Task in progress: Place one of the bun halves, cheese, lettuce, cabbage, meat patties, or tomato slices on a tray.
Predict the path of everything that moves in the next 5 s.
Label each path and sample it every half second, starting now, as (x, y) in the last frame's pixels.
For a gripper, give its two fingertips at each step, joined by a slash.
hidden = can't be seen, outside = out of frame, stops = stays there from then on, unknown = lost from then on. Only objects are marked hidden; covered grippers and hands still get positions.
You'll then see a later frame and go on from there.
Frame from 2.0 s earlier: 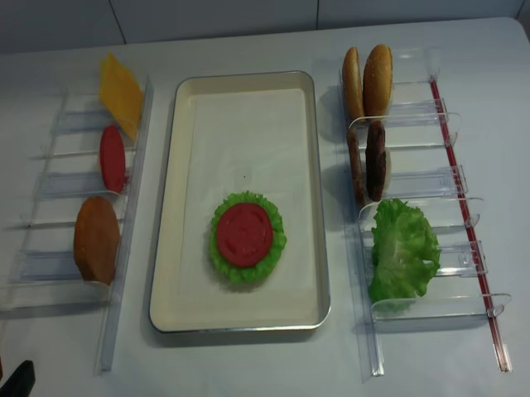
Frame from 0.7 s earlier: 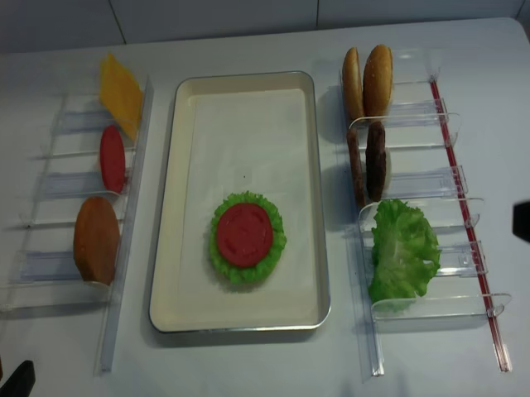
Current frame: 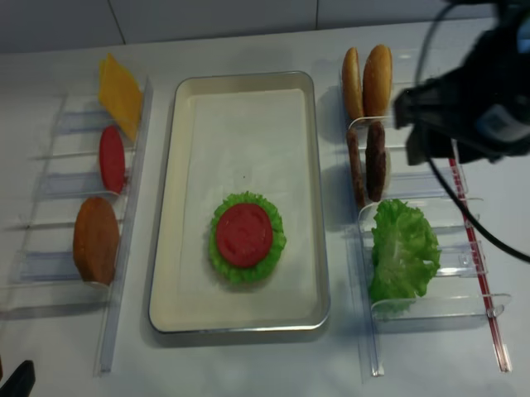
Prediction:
brown meat patty: (356, 167) (356, 167) (356, 167) (356, 167) (356, 167) (359, 166) (360, 147) (342, 143) (273, 179) (238, 195) (232, 207)
right gripper: (413, 161)/(463, 160) (357, 154)/(400, 152) (337, 154)/(378, 151) (332, 165)/(370, 162) (335, 173)/(370, 170) (354, 170)/(364, 169) (356, 147)/(367, 147) (339, 140)/(349, 142) (275, 175)/(281, 181) (243, 191)/(247, 199) (236, 202)/(240, 210)

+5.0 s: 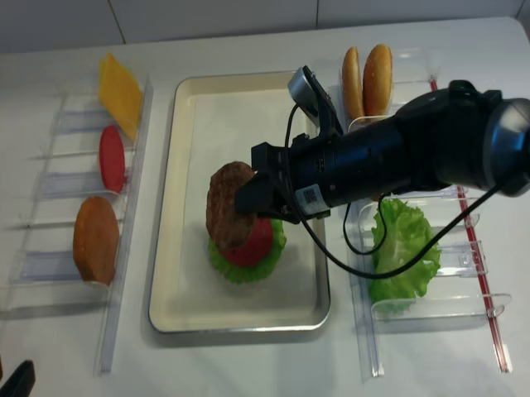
brown meat patty: (232, 206) (237, 220) (238, 222) (239, 224) (239, 225) (240, 226) (240, 226) (242, 227) stops
right gripper: (236, 201)/(240, 209) (240, 214)/(244, 222) (241, 216)/(246, 223) (243, 218)/(247, 225) (243, 218)/(248, 226) (243, 218)/(252, 229) (243, 218)/(255, 232) (246, 218)/(258, 232) (254, 218)/(268, 232) (264, 209)/(283, 223) (300, 201)/(322, 211)

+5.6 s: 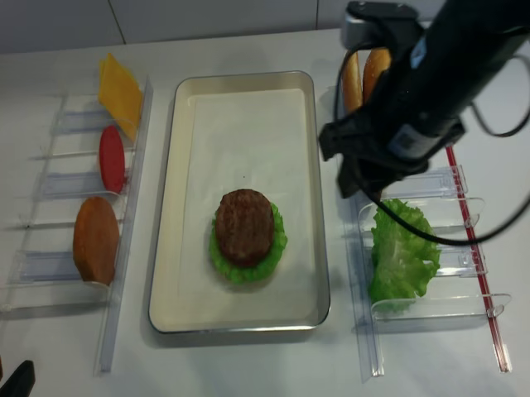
right gripper: (344, 191)/(369, 198) (454, 157)/(508, 157) outside outside outside outside outside outside outside outside outside

